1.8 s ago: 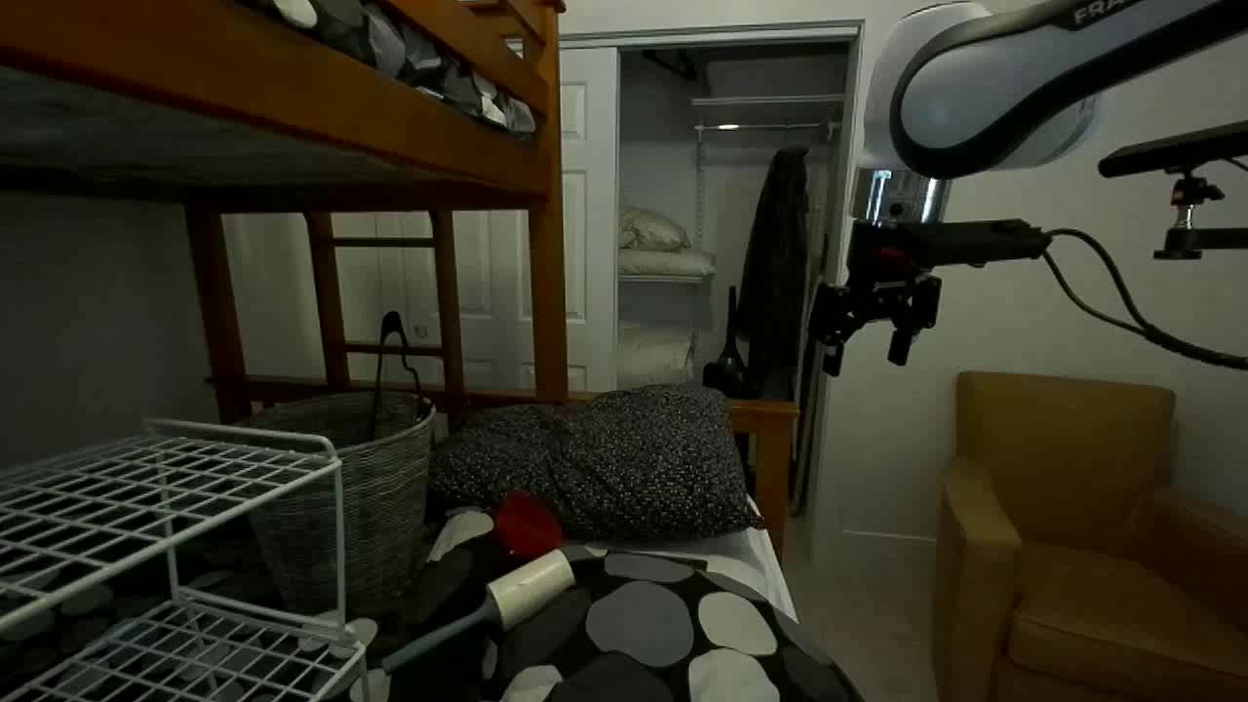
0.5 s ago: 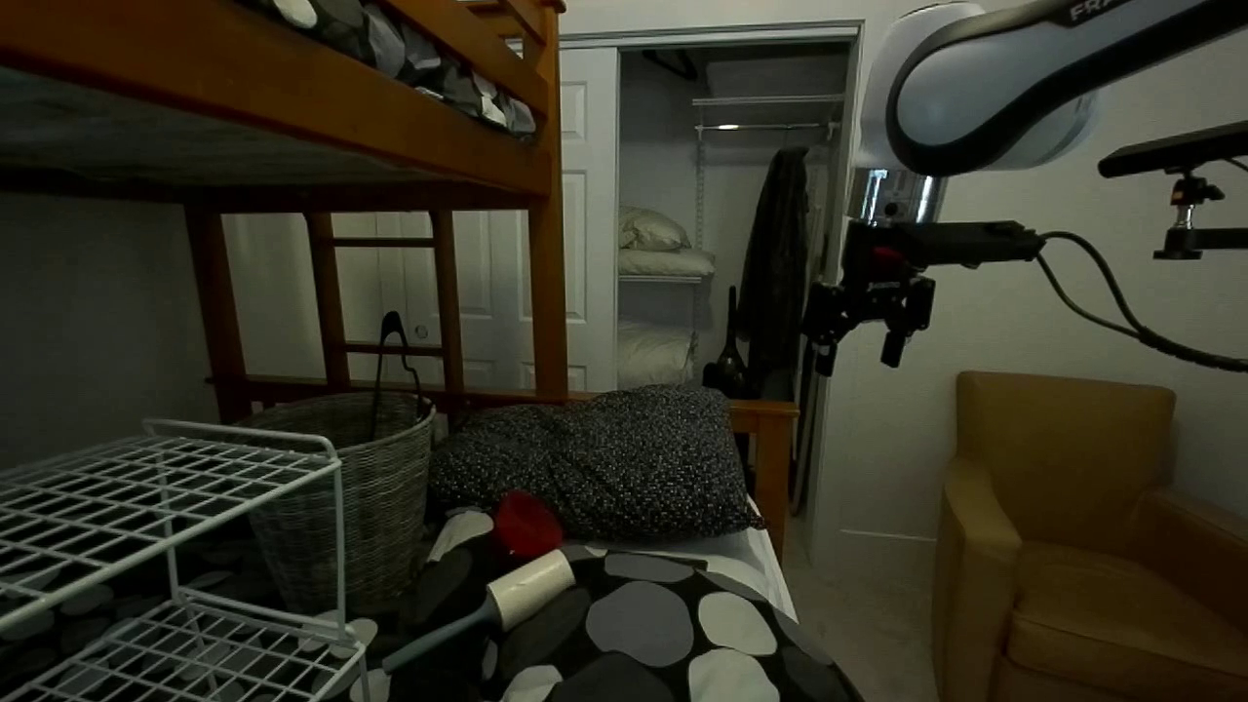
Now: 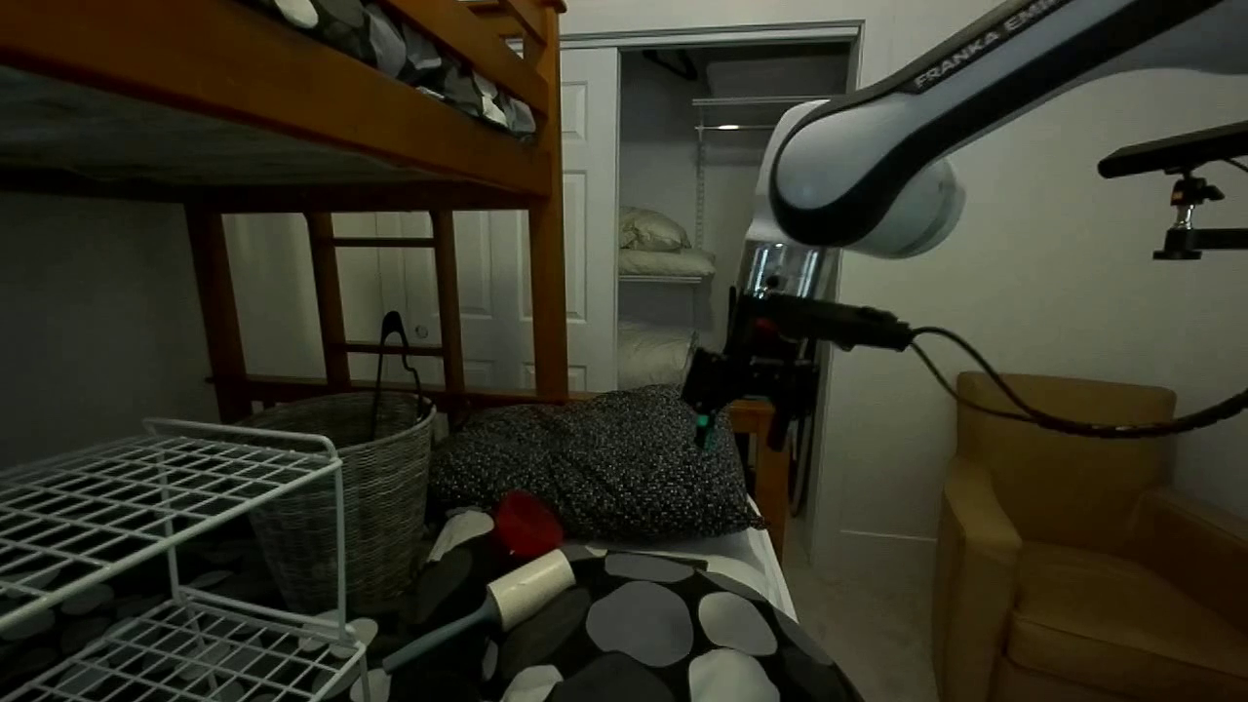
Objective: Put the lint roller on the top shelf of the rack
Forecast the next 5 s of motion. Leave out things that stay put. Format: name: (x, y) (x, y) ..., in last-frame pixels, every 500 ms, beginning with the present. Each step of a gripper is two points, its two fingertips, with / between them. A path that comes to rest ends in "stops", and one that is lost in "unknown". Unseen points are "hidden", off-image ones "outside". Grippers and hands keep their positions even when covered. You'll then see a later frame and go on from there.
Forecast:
lint roller with blue handle: (499, 604) (499, 604) (499, 604) (499, 604) (499, 604) (499, 604) (499, 604) (499, 604) (492, 607) (487, 600) (490, 577)
gripper: (768, 450)/(702, 450) (647, 498)/(572, 482) (627, 506)/(553, 484) (548, 578)/(487, 543) (475, 610)/(424, 570) (461, 632)/(414, 587) (445, 633)/(417, 599) (445, 659)/(410, 619) (450, 659)/(432, 636) (419, 629)/(409, 616) (417, 539)/(406, 525)

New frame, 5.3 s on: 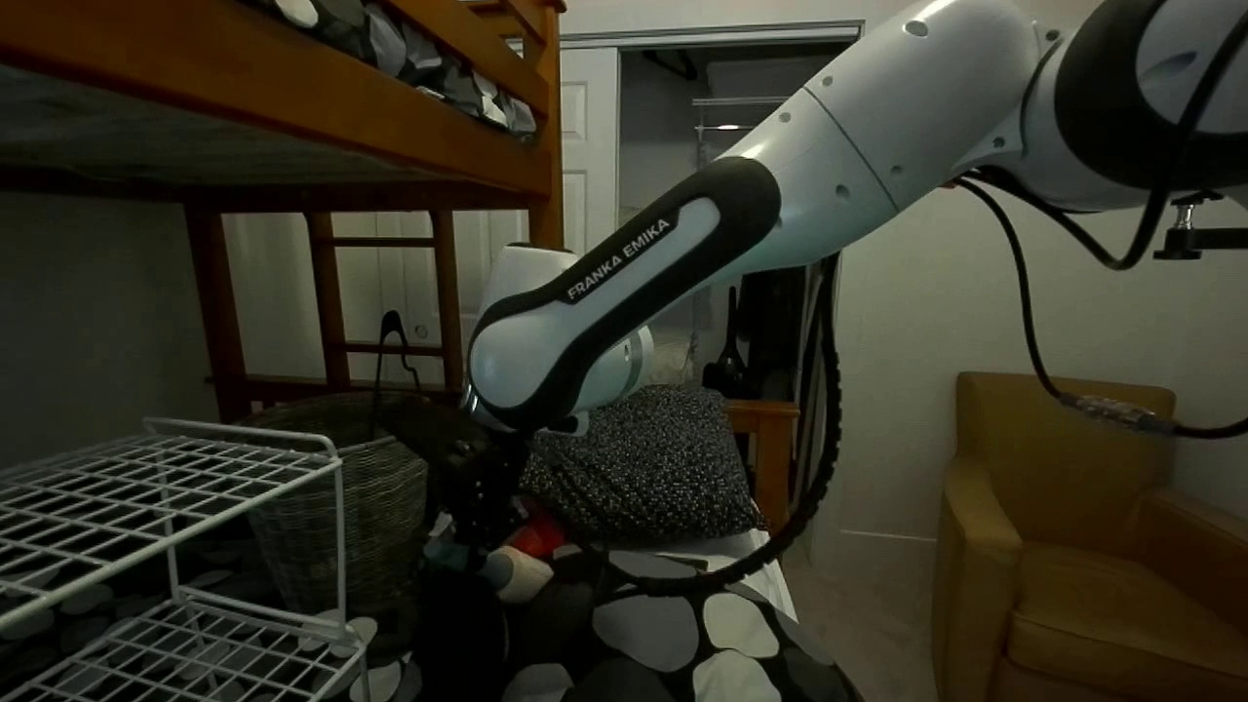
lint roller with blue handle: (491, 566) (505, 620) (495, 640) (495, 654) (496, 655) (493, 614) (466, 552) hidden hidden hidden hidden
gripper: (475, 564)/(462, 553) (511, 633)/(494, 623) (534, 655)/(489, 628) (523, 668)/(467, 637) (507, 687)/(473, 671) (483, 655)/(466, 647) (468, 516)/(452, 507) (458, 406)/(440, 396) (357, 376)/(331, 365) (254, 362)/(217, 358) (245, 352)/(208, 348)

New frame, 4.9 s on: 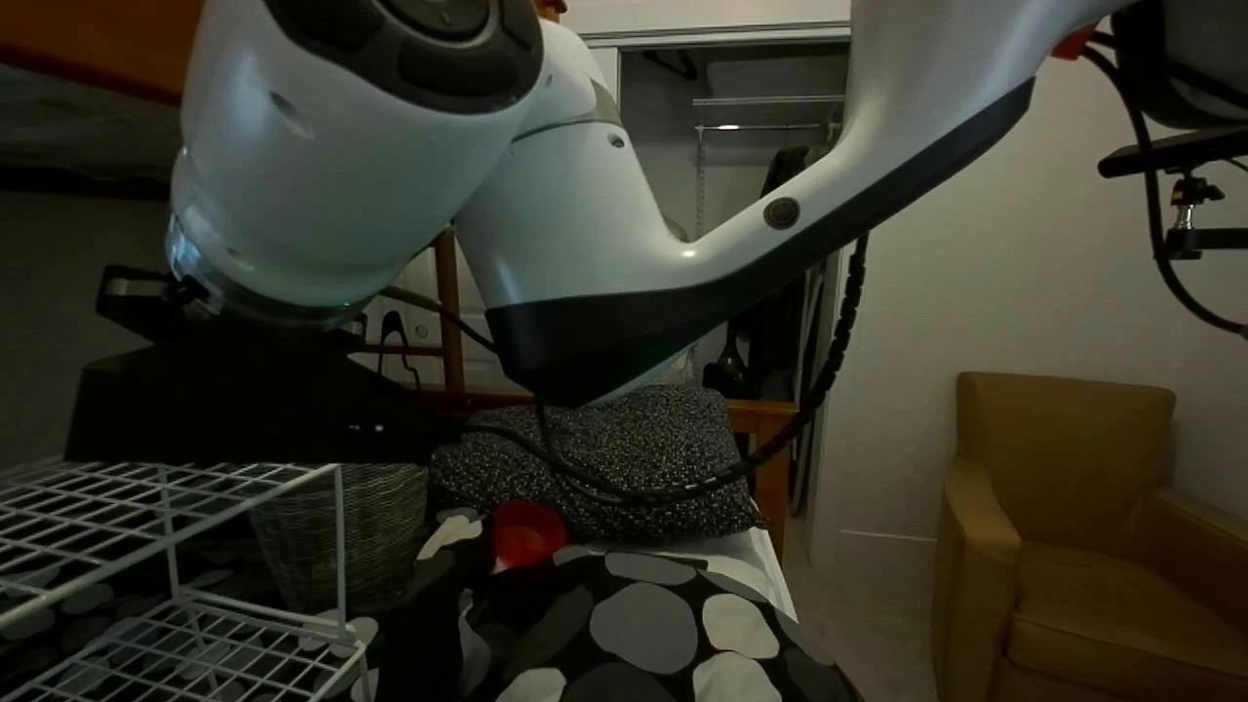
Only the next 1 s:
gripper: (245, 351)/(208, 347) (208, 423)/(166, 424) (191, 439)/(148, 443)

